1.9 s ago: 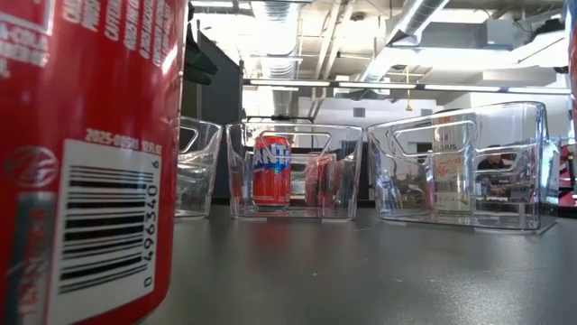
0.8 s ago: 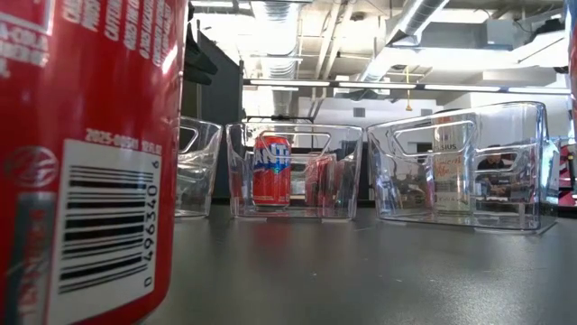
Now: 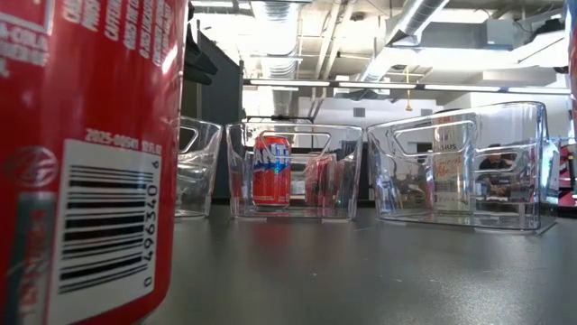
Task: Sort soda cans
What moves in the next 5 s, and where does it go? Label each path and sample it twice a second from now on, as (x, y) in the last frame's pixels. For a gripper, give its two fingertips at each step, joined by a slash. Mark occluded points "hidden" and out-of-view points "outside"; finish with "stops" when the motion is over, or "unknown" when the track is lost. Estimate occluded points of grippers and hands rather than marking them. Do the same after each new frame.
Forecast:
slim silver Celsius can: hidden (559, 36) (510, 51) (498, 73) (508, 106) (510, 130) (512, 139) (512, 139) (517, 146) (521, 153) (521, 153)
right gripper: outside outside (484, 34)/(523, 42) (485, 55)/(519, 57) (499, 90)/(523, 84) (498, 115)/(526, 108) (497, 127)/(530, 121) (496, 127)/(531, 121) (499, 134)/(537, 128) (502, 141)/(543, 135) (501, 142)/(544, 136)

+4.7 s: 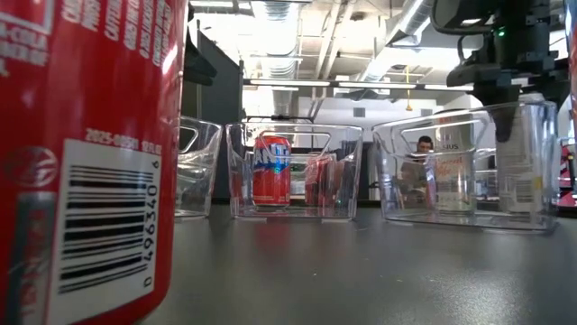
right gripper: (502, 142)/(544, 135) (500, 143)/(545, 136) (500, 143)/(548, 137) (497, 136)/(542, 132) (480, 114)/(522, 112) (464, 93)/(501, 92) (451, 86)/(484, 85) (417, 94)/(450, 96) (401, 118)/(435, 120) (404, 140)/(442, 138) (409, 150)/(449, 146)

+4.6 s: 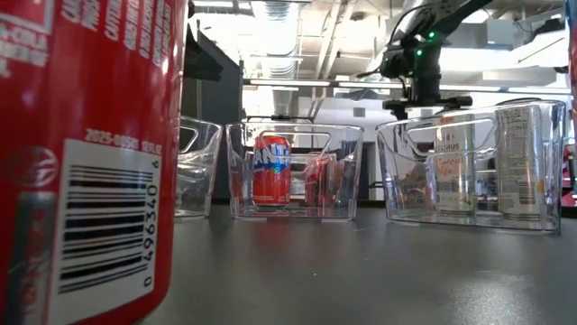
orange Fanta can: (440, 177) (440, 177) (440, 177) (440, 177) (440, 177) (440, 177) (439, 176) (427, 159) (399, 121) (371, 82) (348, 93)
right gripper: (405, 144)/(444, 141) (410, 151)/(450, 148) (415, 158)/(456, 155) (420, 168)/(461, 165) (424, 174)/(462, 170) (427, 174)/(459, 172) (426, 172)/(456, 170) (412, 154)/(443, 154) (384, 113)/(416, 118) (355, 72)/(389, 82) (332, 86)/(365, 91)

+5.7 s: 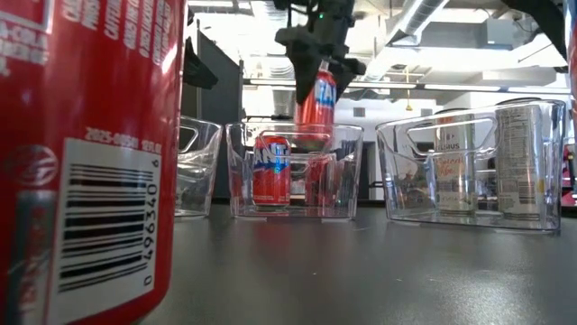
orange Fanta can: (316, 109) (312, 127) (309, 157) (307, 157) (311, 167) (313, 172) stops
right gripper: (299, 105)/(333, 104) (297, 125)/(329, 124) (290, 153)/(326, 152) (288, 153)/(325, 152) (288, 152)/(327, 151) (292, 137)/(329, 136) (302, 99)/(330, 101) (312, 62)/(331, 66) outside outside outside

